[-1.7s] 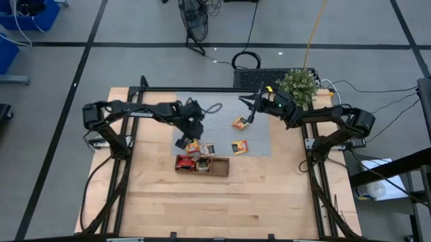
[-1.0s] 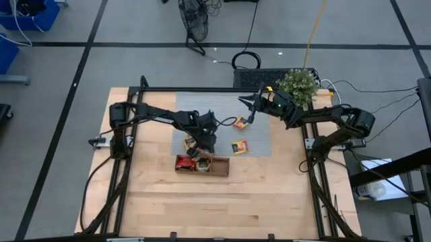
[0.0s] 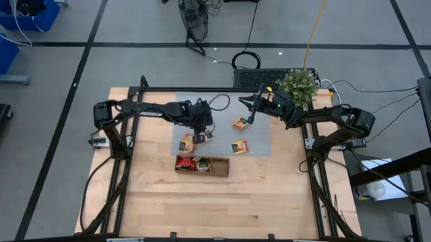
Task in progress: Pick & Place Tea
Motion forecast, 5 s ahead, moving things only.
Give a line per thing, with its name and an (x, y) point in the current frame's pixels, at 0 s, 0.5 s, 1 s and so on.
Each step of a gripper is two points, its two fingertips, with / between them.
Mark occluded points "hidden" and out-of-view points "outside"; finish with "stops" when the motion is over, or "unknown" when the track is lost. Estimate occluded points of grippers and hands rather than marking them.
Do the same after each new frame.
grey-brown tea packet: (206, 136) (206, 136) (205, 136) hidden (218, 126) (224, 119) (225, 121) (225, 123) (224, 125) (222, 128) (220, 130)
robot's left gripper: (206, 127)/(206, 128) (201, 133)/(204, 141) (201, 135)/(203, 143) (205, 133)/(205, 134) (214, 124)/(214, 125) (220, 119)/(220, 120) (221, 123)/(221, 124) (220, 125)/(220, 125) (220, 123)/(220, 124) (212, 113)/(212, 117) (219, 125)/(219, 133)
robot's right gripper: (238, 98)/(238, 98) (238, 98)/(238, 98) (238, 98)/(238, 98) (238, 98)/(238, 98) (231, 113)/(231, 112) (229, 122)/(229, 116) (227, 125)/(227, 118) (220, 124)/(220, 119) (221, 122)/(221, 121) (223, 124)/(223, 124) (224, 129)/(224, 129)

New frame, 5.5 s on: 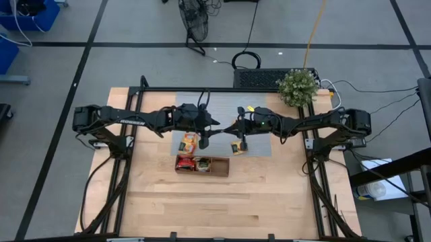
grey-brown tea packet: (222, 131) (215, 143) (209, 155) (205, 161) (204, 165) (202, 166) stops
robot's left gripper: (220, 124)/(221, 131) (220, 131)/(220, 131) (210, 156)/(210, 157) (202, 160)/(202, 160) (202, 170)/(202, 170) (202, 168)/(202, 169) (197, 165)/(197, 165) (198, 164)/(198, 165) (200, 161)/(200, 167) (196, 155)/(197, 164) (170, 122)/(174, 130)
robot's right gripper: (223, 131)/(223, 131) (223, 131)/(223, 131) (225, 128)/(225, 128) (225, 128)/(225, 128) (225, 128)/(225, 128) (225, 128)/(225, 128) (225, 128)/(225, 128) (225, 128)/(225, 128) (225, 128)/(225, 128) (225, 128)/(225, 128) (228, 124)/(228, 124)

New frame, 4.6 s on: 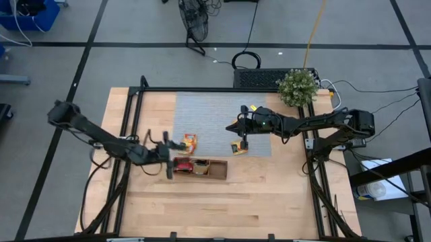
orange tea packet: (187, 147) (187, 147) (187, 147) (187, 147) (187, 144) (190, 136) stops
robot's left gripper: (191, 149)/(192, 159) (169, 121)/(173, 129) (170, 118)/(174, 126) (184, 133)/(185, 136) (188, 141)/(188, 141) (189, 124)/(189, 124) (185, 135)/(185, 135) (181, 135)/(181, 135) (177, 126)/(178, 126) (177, 132)/(179, 135) (177, 127)/(183, 132)
robot's right gripper: (225, 128)/(225, 128) (228, 124)/(228, 124) (224, 114)/(224, 114) (226, 111)/(226, 111) (227, 113)/(227, 113) (230, 116)/(230, 116) stops

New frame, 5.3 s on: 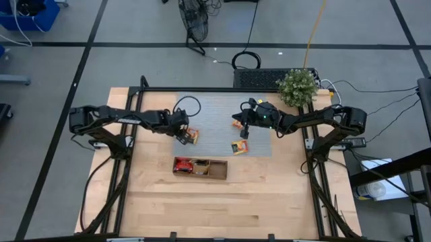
orange tea packet: (189, 134) (190, 134) (190, 134) (188, 121) (195, 123) (195, 124) (194, 124) (194, 123) (194, 121) (194, 123) (196, 125)
robot's left gripper: (179, 129)/(184, 134) (179, 132)/(185, 136) (181, 135)/(183, 137) (186, 121)/(186, 122) (195, 122)/(195, 123) (196, 125)/(196, 125) (196, 125)/(196, 125) (196, 125)/(196, 125) (196, 125)/(196, 126) (196, 125)/(196, 126) (200, 129)/(200, 131)
robot's right gripper: (231, 116)/(231, 116) (231, 116)/(231, 116) (231, 116)/(231, 116) (222, 115)/(222, 115) (202, 122)/(202, 119) (198, 124)/(198, 119) (199, 120)/(198, 119) (201, 121)/(201, 115) (200, 121)/(199, 115) (199, 120)/(199, 119) (198, 122)/(198, 122)

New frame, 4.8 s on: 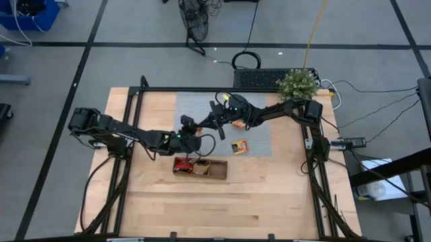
orange tea packet: (195, 127) (197, 123) (217, 147) (217, 155) (218, 162) (218, 166) (218, 167) (218, 167) hidden hidden hidden
robot's left gripper: (198, 126)/(198, 127) (198, 137)/(198, 141) (191, 130)/(191, 131) (192, 118)/(192, 120) (191, 114)/(191, 115) (189, 109)/(191, 111) stops
robot's right gripper: (199, 125)/(199, 125) (202, 118)/(202, 118) (219, 142)/(219, 142) (218, 157)/(218, 157) (221, 161)/(221, 161) (220, 159)/(220, 159) (218, 159)/(219, 155) (219, 163)/(219, 157) (217, 170)/(217, 170) (221, 174)/(221, 174) (223, 157)/(223, 157)

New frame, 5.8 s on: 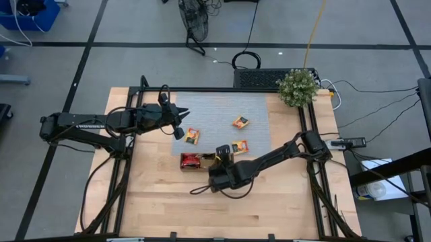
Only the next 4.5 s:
orange tea packet: (240, 147) (241, 149) (242, 151) (244, 153) hidden hidden hidden (245, 166) (242, 162) (245, 173)
robot's right gripper: (218, 156)/(218, 156) (226, 166)/(226, 166) (223, 162)/(223, 162) (224, 153)/(224, 153) (221, 155)/(221, 155) (221, 158)/(221, 158) (241, 167)/(241, 165) (260, 164)/(262, 154) (250, 157)/(251, 149) (252, 176)/(251, 167)

